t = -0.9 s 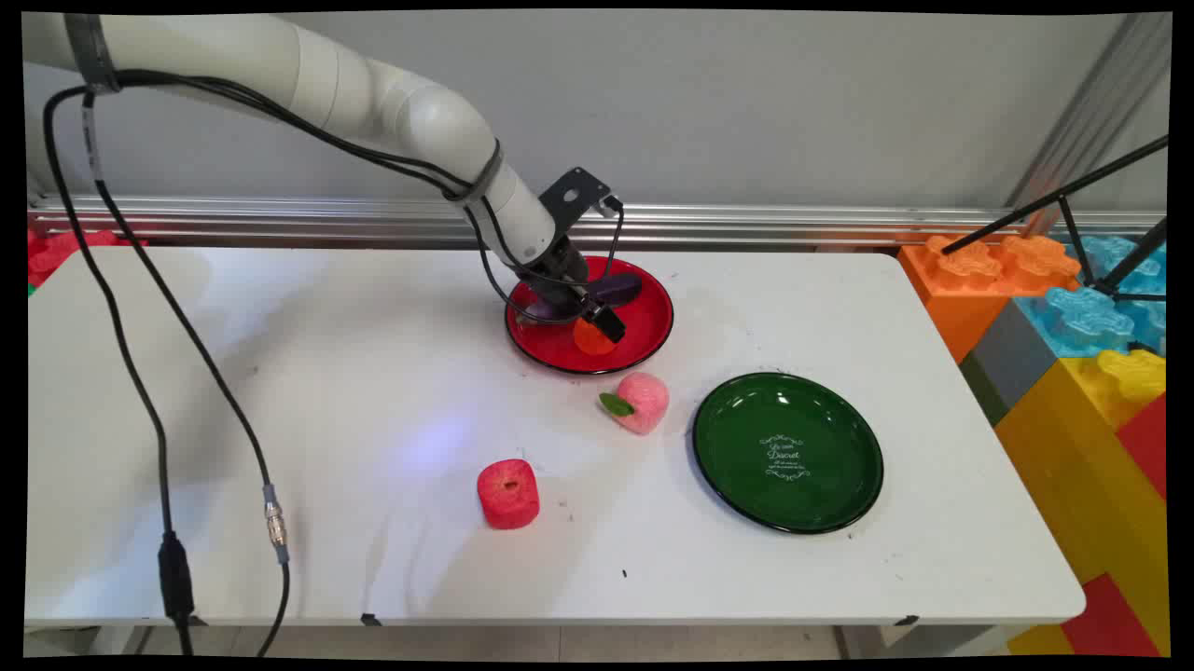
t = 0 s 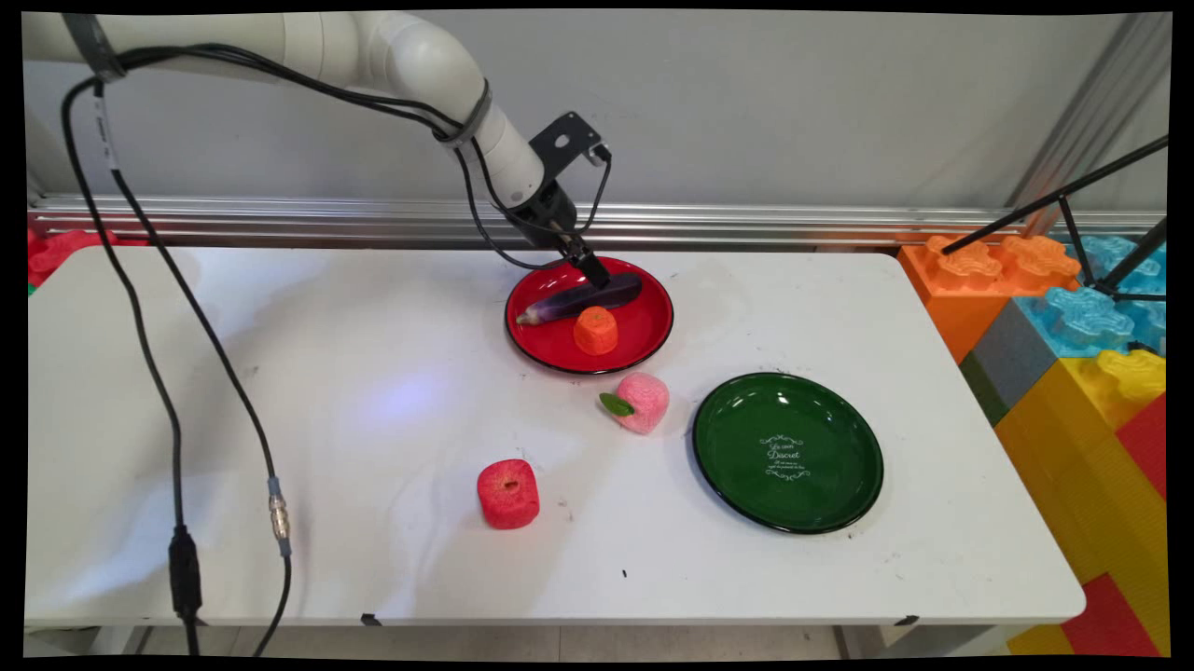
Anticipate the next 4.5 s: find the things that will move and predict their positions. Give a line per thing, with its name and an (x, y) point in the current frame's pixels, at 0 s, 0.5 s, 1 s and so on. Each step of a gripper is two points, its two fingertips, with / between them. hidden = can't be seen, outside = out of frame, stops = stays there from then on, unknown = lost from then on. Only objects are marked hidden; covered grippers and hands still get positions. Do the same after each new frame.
purple eggplant: (580, 300) (580, 300) (580, 300) (580, 289) (580, 277) (581, 270) (588, 321) (595, 372) (604, 415) (616, 444)
black robot gripper: (603, 285)/(590, 265) (601, 304)/(590, 283) (604, 304)/(595, 285) (603, 291)/(593, 274) (601, 278)/(591, 262) (599, 270)/(590, 255) (607, 323)/(597, 305) (615, 376)/(604, 356) (624, 421)/(613, 399) (635, 454)/(625, 431)

